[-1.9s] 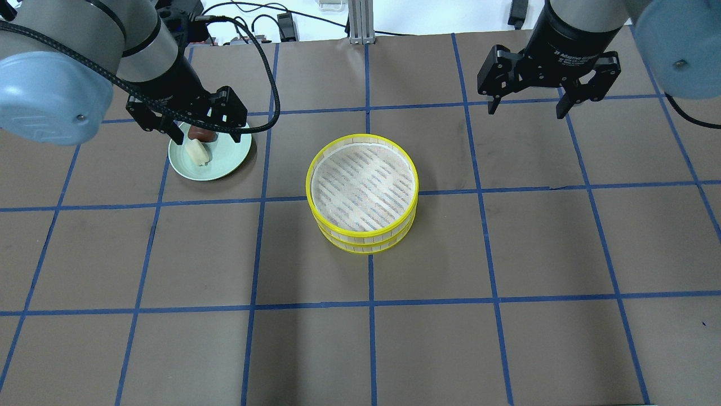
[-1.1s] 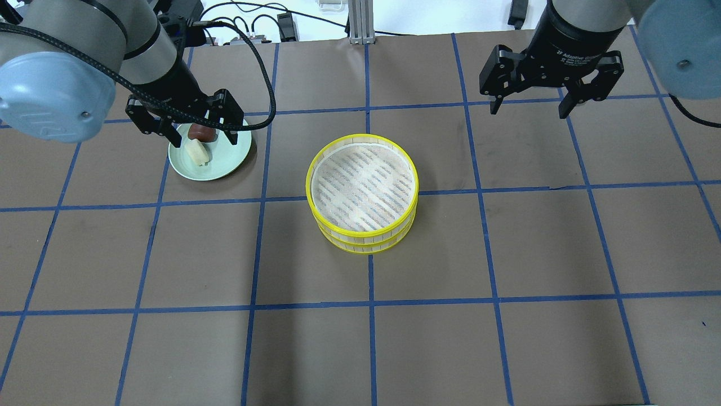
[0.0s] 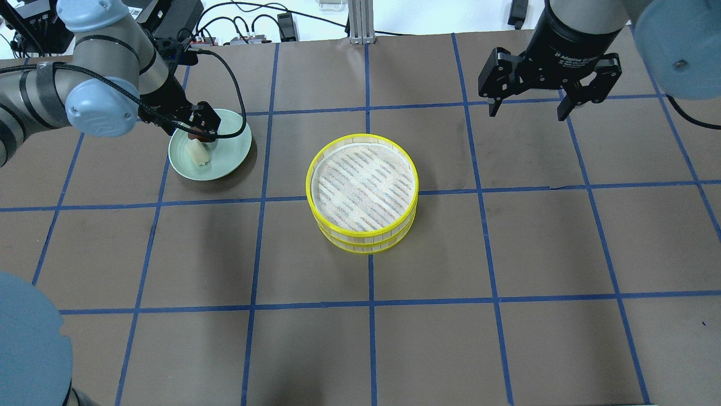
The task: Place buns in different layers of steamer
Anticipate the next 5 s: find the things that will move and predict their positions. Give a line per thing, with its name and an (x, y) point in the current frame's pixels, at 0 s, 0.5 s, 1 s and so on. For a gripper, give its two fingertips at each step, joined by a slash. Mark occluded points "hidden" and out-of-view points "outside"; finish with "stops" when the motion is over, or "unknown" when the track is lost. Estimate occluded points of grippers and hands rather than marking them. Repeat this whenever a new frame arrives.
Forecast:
white bun: (198, 152) (198, 152) (198, 152) (198, 152) (198, 152) (198, 152) (196, 149) (196, 141) (208, 134) (226, 127) (233, 125)
robot's left gripper: (175, 133)/(214, 138) (172, 135)/(204, 148) (173, 135)/(202, 150) (178, 135)/(206, 151) (183, 139)/(208, 153) (195, 145)/(205, 150) (200, 143)/(203, 145) (197, 137)/(200, 138) (212, 129)/(215, 130) (234, 120)/(238, 121) (238, 120)/(241, 120)
robot's right gripper: (494, 111)/(557, 115) (493, 112)/(556, 116) (493, 113)/(555, 117) (493, 113)/(556, 117) (493, 113)/(555, 117) (492, 113)/(555, 117) (490, 114)/(552, 118) (443, 114)/(497, 119) (417, 139)/(463, 144) (399, 161)/(443, 167) (397, 169)/(437, 174)

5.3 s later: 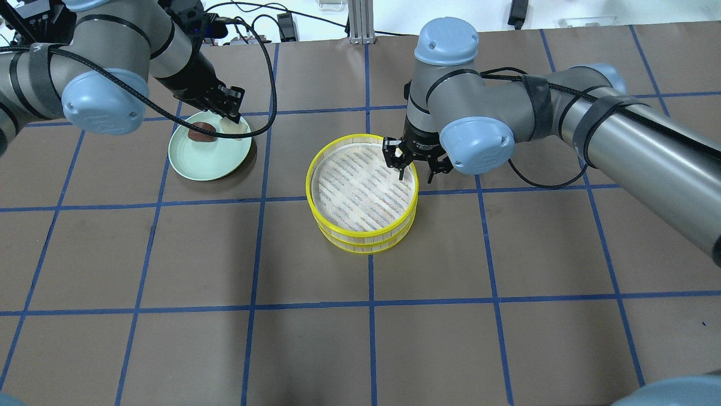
white bun: (230, 125) (226, 123) (224, 121) (224, 120) (225, 120) (227, 120) (258, 127) (299, 141) (334, 158) (343, 170) (343, 175)
yellow-rimmed steamer tier: (363, 188) (360, 174) (364, 166) (388, 157) (425, 161) (461, 165) (473, 173) stops
yellow-rimmed steamer tier: (364, 202) (361, 189) stops
robot's left gripper: (234, 120)/(238, 120) (231, 117)/(234, 118) (229, 115)/(233, 115) (227, 112)/(231, 113) (222, 109)/(226, 110) (229, 113)/(233, 113) (258, 120)/(262, 120) (304, 135)/(307, 135) (338, 152)/(342, 152) (342, 174)/(352, 173) (324, 165)/(362, 160)
robot's right gripper: (401, 173)/(433, 177) (414, 176)/(419, 177) (418, 170)/(422, 171) (450, 150)/(455, 150) (506, 138)/(511, 138) (539, 154)/(545, 154) (548, 164)/(554, 163) stops

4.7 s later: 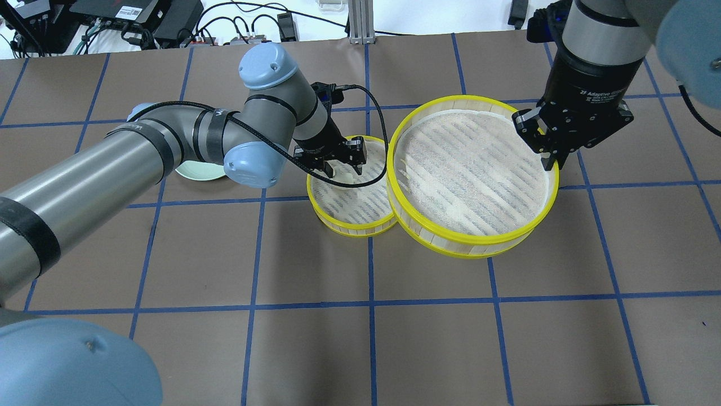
yellow-rimmed steamer tier: (473, 176) (472, 176) (471, 176) (470, 175) (465, 169) (442, 154) (408, 159) (372, 170) (361, 171) stops
robot's left gripper: (335, 175)/(359, 172) (312, 153)/(352, 148) (247, 122)/(287, 120) (213, 119)/(252, 120) (197, 122)/(234, 123) (186, 126)/(222, 129) (181, 135)/(214, 145) (180, 128)/(214, 137) (187, 127)/(220, 134) (193, 132)/(220, 137) (202, 131)/(210, 132)
robot's right gripper: (547, 166)/(553, 165) (547, 166)/(553, 165) (545, 166)/(551, 165) (543, 165)/(549, 165) (539, 161)/(545, 161) (513, 144)/(518, 144) (459, 147)/(463, 147) (426, 159)/(430, 159) (417, 162)/(421, 161) stops

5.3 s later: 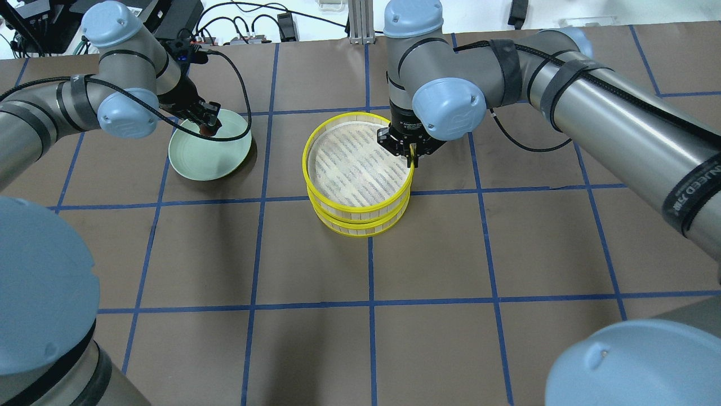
brown bun: (208, 127) (217, 127) (225, 126) (227, 127) (228, 127) (233, 126) (266, 128) (322, 142) (343, 158) (338, 173) (333, 187)
robot's left gripper: (207, 127)/(215, 128) (224, 121)/(229, 122) (225, 125)/(231, 126) (227, 127)/(232, 128) (228, 128)/(233, 129) (229, 127)/(234, 128) (259, 123)/(265, 124) (325, 140)/(332, 140) (355, 155)/(364, 155) (333, 155)/(373, 156) (324, 156)/(368, 157)
robot's right gripper: (413, 162)/(417, 162) (409, 164)/(413, 164) (410, 166)/(414, 166) (411, 167)/(415, 166) (411, 167)/(415, 166) (400, 166)/(426, 166) (403, 142)/(450, 143) (478, 115)/(538, 118) (535, 118)/(602, 121) stops

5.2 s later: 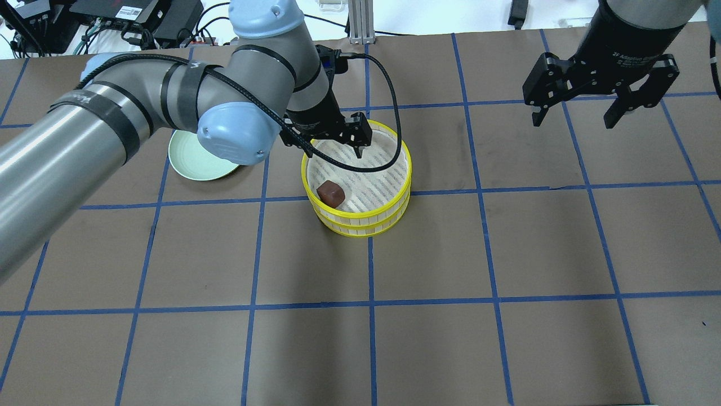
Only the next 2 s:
robot's left gripper: (314, 154)/(358, 154) (251, 133)/(297, 133) (191, 136)/(243, 139) (158, 149)/(214, 158) (166, 152)/(221, 159)

